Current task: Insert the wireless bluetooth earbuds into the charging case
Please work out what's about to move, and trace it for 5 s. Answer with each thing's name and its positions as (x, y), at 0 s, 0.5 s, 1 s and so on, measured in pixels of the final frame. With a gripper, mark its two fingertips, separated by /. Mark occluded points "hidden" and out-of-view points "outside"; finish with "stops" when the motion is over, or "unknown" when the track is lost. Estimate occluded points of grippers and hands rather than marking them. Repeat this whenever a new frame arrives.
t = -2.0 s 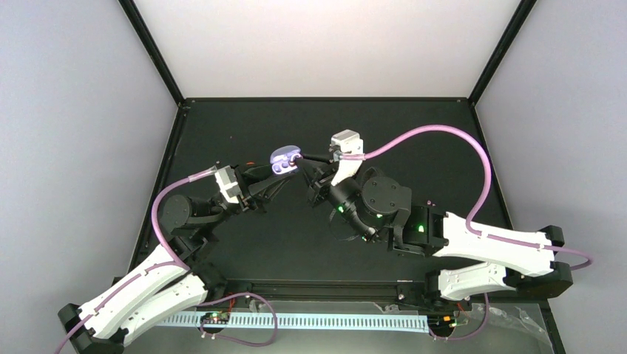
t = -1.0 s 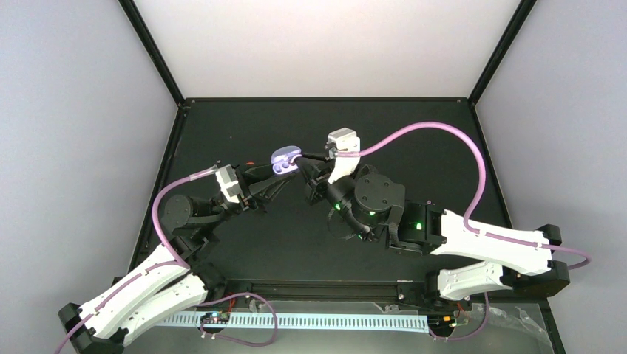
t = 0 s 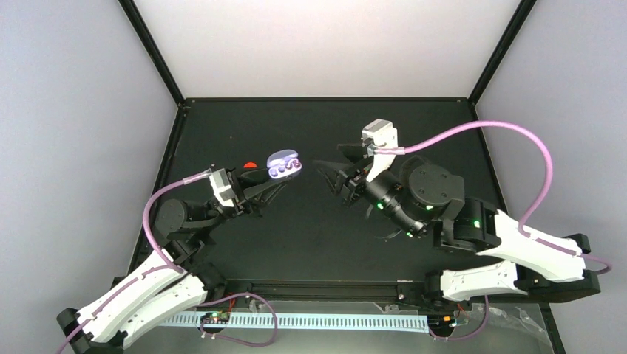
lavender charging case: (284, 165) (291, 188) (294, 197) (293, 198) (285, 207) (282, 210) stops
purple earbud: (293, 165) (300, 190) (303, 200) (303, 202) (294, 210) (291, 213) stops
purple earbud: hidden hidden hidden hidden hidden hidden (430, 205) (426, 204) (405, 200) stops
left gripper: (279, 168)/(286, 181) (288, 187)/(291, 203) (291, 195)/(293, 211) (290, 197)/(292, 213) (283, 205)/(285, 221) (279, 208)/(282, 224) stops
right gripper: (337, 147)/(313, 161) (338, 158)/(314, 186) (345, 160)/(318, 190) (354, 156)/(324, 182) (404, 174)/(395, 177) (429, 199)/(423, 209) (427, 197)/(426, 215) (423, 191)/(423, 211) (403, 190)/(408, 208) stops

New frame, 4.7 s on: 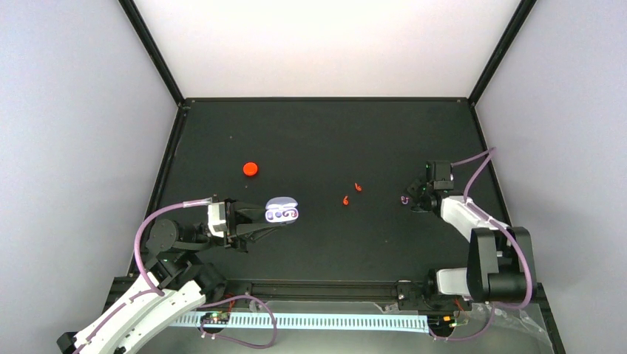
purple earbud: (405, 200) (402, 198) (399, 197) (398, 197) (398, 197) (397, 198) (393, 199) (389, 198) (386, 197) (385, 197) hidden
right gripper: (406, 189)/(411, 210) (398, 185)/(406, 203) (391, 181)/(402, 198) (396, 181)/(404, 197) (400, 184)/(405, 200) (397, 187)/(402, 203) (388, 196)/(400, 207) (377, 188)/(393, 201) (371, 181)/(389, 195) (376, 187)/(391, 197) (375, 197)/(392, 208)

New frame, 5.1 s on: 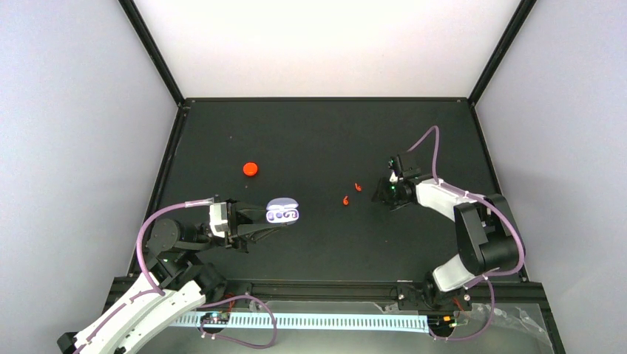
lavender charging case: (282, 211) (283, 212) (283, 212) (283, 212) (283, 212) (283, 212) (283, 211) (289, 207) (313, 206) (317, 207) (319, 208)
purple earbud: (291, 214) (292, 215) (292, 215) (292, 215) (292, 215) (292, 215) (292, 214) (297, 210) (320, 211) (323, 213) (327, 215)
purple earbud: hidden (382, 199) (382, 198) (383, 199) (385, 202) (385, 206) hidden (347, 173) (337, 205) (325, 214) (316, 210)
left gripper: (279, 209)/(282, 226) (280, 209)/(283, 226) (280, 209)/(283, 226) (280, 209)/(283, 226) (280, 209)/(283, 226) (280, 209)/(283, 226) (281, 209)/(284, 225) (287, 205)/(289, 221) (312, 204)/(310, 218) (317, 205)/(315, 221) (319, 205)/(317, 221)
right gripper: (372, 199)/(391, 209) (371, 194)/(385, 204) (369, 192)/(381, 202) (370, 193)/(380, 206) (373, 198)/(383, 208) (374, 201)/(383, 211) (366, 192)/(370, 199) (346, 171)/(349, 178) (337, 204)/(340, 210) (327, 215)/(330, 221) (317, 209)/(320, 215)

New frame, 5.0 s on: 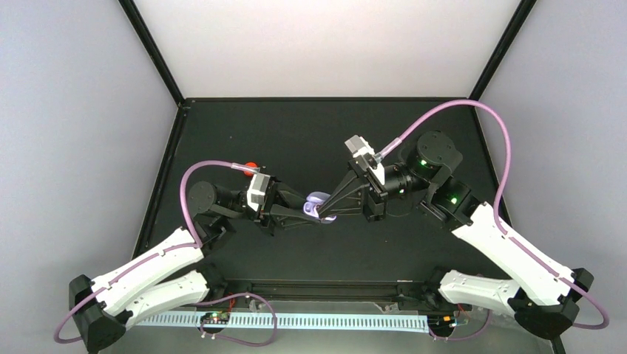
purple earbud: (316, 210) (313, 209) (312, 209) (313, 208) (316, 207) (317, 206) (319, 205) (322, 204) (324, 203) (325, 202) (326, 197)
right gripper: (317, 209)/(320, 215) (314, 208)/(317, 214) (313, 206)/(316, 213) (313, 205)/(317, 211) (316, 203)/(319, 210) (317, 201)/(320, 209) (319, 200)/(322, 209) (323, 199)/(326, 210) (328, 198)/(330, 209) (333, 192)/(333, 207) (337, 183)/(337, 195)

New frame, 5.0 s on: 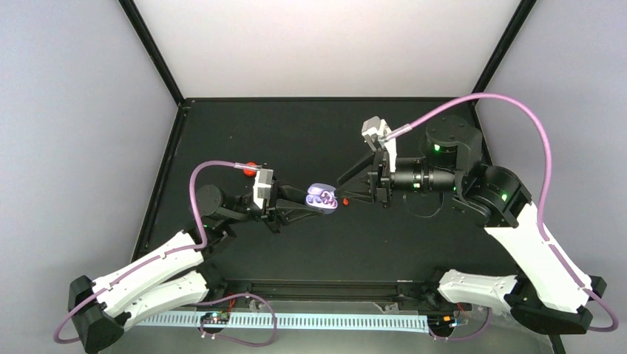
purple earbud: (330, 203) (331, 202) (332, 201) (332, 200) (332, 200) (332, 201) (330, 212) (329, 214) stops
purple earbud: (326, 197) (327, 195) (328, 194) (328, 194) (327, 195) (327, 195) (323, 210) (318, 210) stops
right gripper: (337, 182)/(337, 194) (335, 187)/(337, 195) (333, 189)/(336, 195) (331, 190)/(334, 195) (328, 191)/(332, 194) (330, 190)/(333, 194) (327, 207)/(328, 213) (321, 207)/(322, 212) (315, 204)/(317, 208) stops

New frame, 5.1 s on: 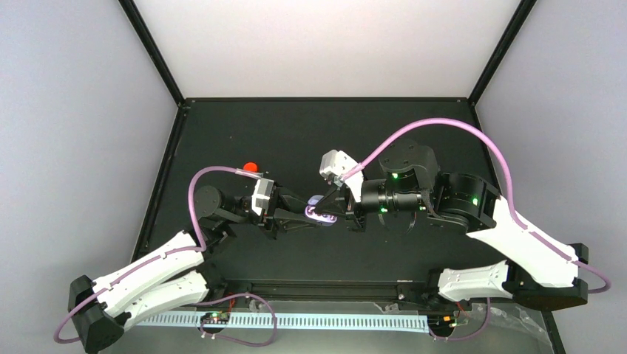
right gripper: (315, 206)/(316, 212) (313, 206)/(316, 212) (314, 202)/(311, 216) (334, 173)/(322, 203) (330, 167)/(312, 202) (328, 170)/(308, 203) (334, 167)/(312, 198) (362, 149)/(336, 172) (334, 176)/(323, 199) (339, 174)/(327, 197) (355, 162)/(334, 185)

